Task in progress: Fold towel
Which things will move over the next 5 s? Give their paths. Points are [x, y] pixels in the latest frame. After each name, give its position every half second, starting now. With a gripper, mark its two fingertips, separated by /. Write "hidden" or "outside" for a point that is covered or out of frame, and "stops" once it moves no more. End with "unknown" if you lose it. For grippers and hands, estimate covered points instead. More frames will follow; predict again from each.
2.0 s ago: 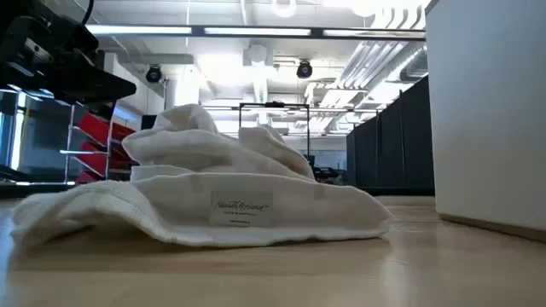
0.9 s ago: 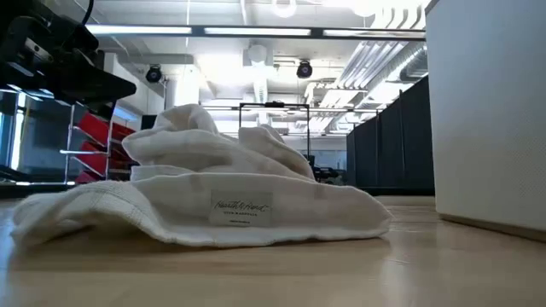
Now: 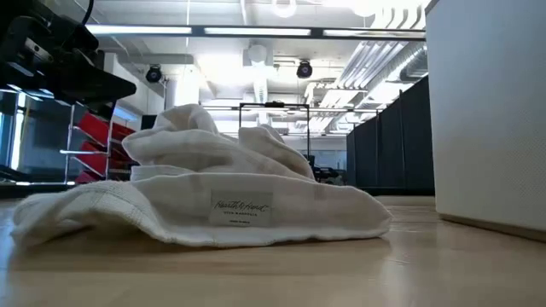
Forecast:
beige fabric storage bin: [507, 109] [507, 109] [507, 109] [507, 109] [507, 109] [507, 109] [507, 109] [507, 109] [507, 109] [471, 92] [412, 65]
left gripper: [134, 89]/[135, 86] [136, 77]/[137, 74] outside outside outside outside outside outside outside outside outside

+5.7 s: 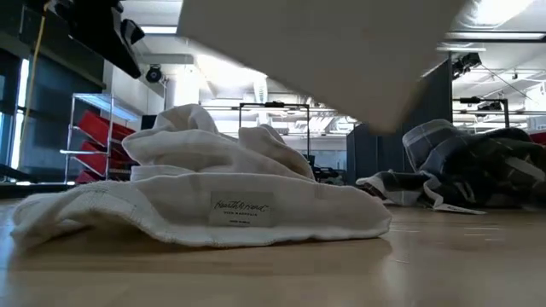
beige fabric storage bin: [329, 26] [288, 86] [268, 128] [272, 140] [280, 144] stops
dark gray checked towel: [465, 169] [467, 170] [467, 171] [467, 171] [467, 171] [467, 171] [467, 171] [467, 171] [467, 171] [480, 172] [497, 175]
left gripper: [136, 77]/[140, 74] [114, 59]/[117, 56] [87, 66]/[91, 63] [80, 69]/[84, 66] [79, 69]/[83, 67] [81, 69]/[85, 66] [106, 39]/[110, 36] [147, 26]/[151, 22] [169, 58]/[173, 53] [165, 69]/[169, 64] [155, 72]/[160, 68]
right gripper: outside [341, 72]/[346, 73] [328, 98]/[332, 99] [331, 112]/[335, 113] [329, 109]/[340, 109] [330, 68]/[349, 73] outside [443, 85]/[449, 84] [399, 134]/[406, 135] [412, 135]/[418, 137] [442, 121]/[448, 122]

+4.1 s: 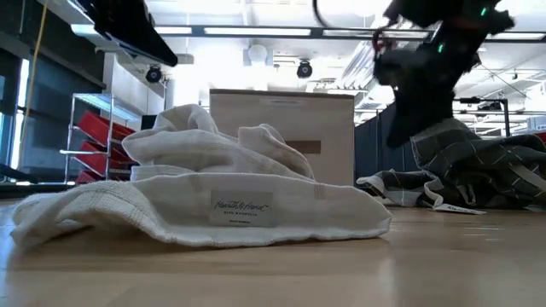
white plaid towel: [205, 186] [205, 186] [205, 186] [205, 186] [205, 186] [205, 185] [206, 184] [234, 148] [258, 141] [252, 153] [243, 163]
dark gray checked towel: [467, 171] [484, 173] [497, 175] stops
left gripper: [172, 66]/[177, 61] [163, 69]/[167, 65] [153, 74]/[158, 70] [144, 67]/[149, 63] [139, 52]/[144, 48] [140, 54]/[145, 50] [142, 55]/[146, 51] [143, 63]/[148, 58] [156, 78]/[160, 73] stops
right gripper: [388, 147]/[395, 148] [418, 132]/[424, 134] [431, 109]/[437, 110] [387, 83]/[393, 85] [349, 82]/[355, 85] [306, 89]/[310, 93] [264, 96]/[266, 101] outside outside outside outside

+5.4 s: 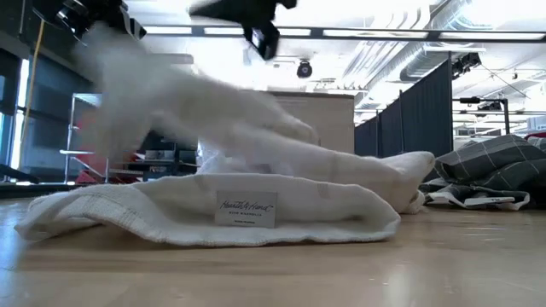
white plaid towel: [224, 167] [220, 184] [220, 184] [220, 184] [226, 182] [242, 169] [274, 153] [279, 152] [283, 151] stops
left gripper: [156, 78]/[160, 73] [156, 78]/[160, 74] [156, 78]/[160, 74] [156, 78]/[160, 74] [150, 82]/[154, 77] [138, 118]/[143, 114] [143, 125]/[150, 121] [145, 139]/[155, 133] [144, 155]/[158, 145] [135, 177]/[157, 154] [155, 186]/[174, 161]
right gripper: [189, 12]/[266, 58] [357, 96]/[361, 94] [371, 132]/[381, 135] [385, 169]/[400, 175] [361, 141]/[367, 145] [360, 52]/[364, 55] outside outside outside outside outside

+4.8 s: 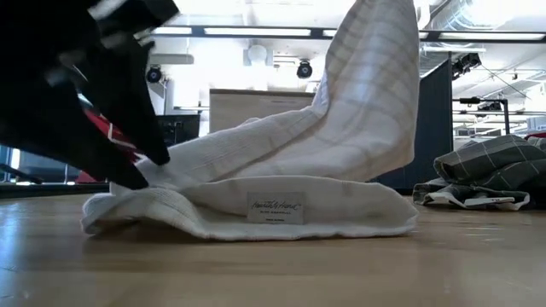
white plaid towel: [284, 151] [288, 149] [290, 148] [278, 136] [265, 125] [262, 103] [281, 94] [287, 106] [293, 131] [326, 108] [327, 95]
left gripper: [142, 186]/[165, 161] [174, 187]/[188, 160] [187, 188]/[190, 181] outside outside outside outside outside outside outside outside

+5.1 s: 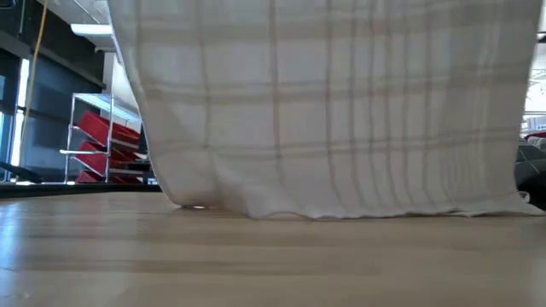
white plaid towel: [326, 94] [285, 136] [277, 145] [306, 141] [307, 139] [305, 139] [304, 143] [300, 150] [295, 165] [289, 188] [283, 210]
left gripper: outside outside outside outside outside outside outside outside [159, 65]/[165, 62] [126, 125]/[133, 119] [94, 184]/[101, 177]
right gripper: outside outside outside outside outside outside outside outside [434, 34]/[439, 38] [449, 103]/[454, 107] [464, 171]/[470, 176]

